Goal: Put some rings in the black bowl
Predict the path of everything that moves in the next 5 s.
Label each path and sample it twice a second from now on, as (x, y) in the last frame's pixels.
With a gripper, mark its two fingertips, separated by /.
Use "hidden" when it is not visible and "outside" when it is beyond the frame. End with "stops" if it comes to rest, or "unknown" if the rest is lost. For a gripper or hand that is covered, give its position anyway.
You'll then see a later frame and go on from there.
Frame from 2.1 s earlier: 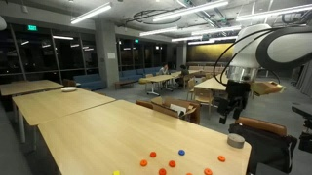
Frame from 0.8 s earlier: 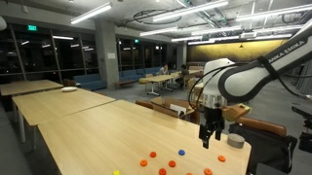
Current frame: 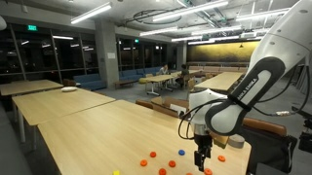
gripper: (208, 158)/(202, 170) (201, 164)/outside (200, 168)/outside (201, 173)/outside outside outside outside outside (201, 173)/outside outside outside

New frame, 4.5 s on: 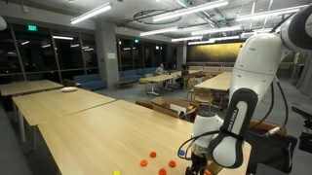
gripper: outside outside outside (201, 173)/outside (189, 172)/outside outside outside outside outside (203, 173)/outside outside

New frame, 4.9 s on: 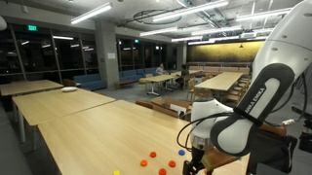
gripper: outside (208, 173)/outside (199, 172)/(182, 173) (198, 173)/(181, 173) outside outside outside outside (191, 173)/(183, 173) outside outside

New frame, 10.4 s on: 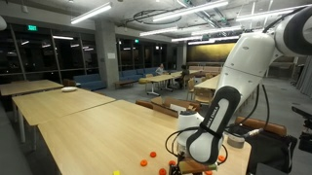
gripper: outside outside outside outside outside outside outside (181, 171)/outside (179, 163)/(162, 170) (176, 169)/outside (174, 166)/(158, 172)

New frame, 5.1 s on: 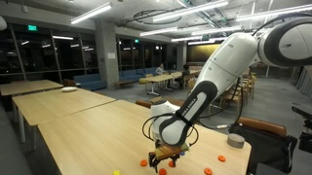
gripper: (173, 166)/(157, 172) (172, 167)/(156, 173) (171, 167)/(155, 172) (171, 168)/(156, 173) (169, 170)/(157, 173) (165, 170)/(158, 172) (163, 168)/(156, 170) outside outside outside outside

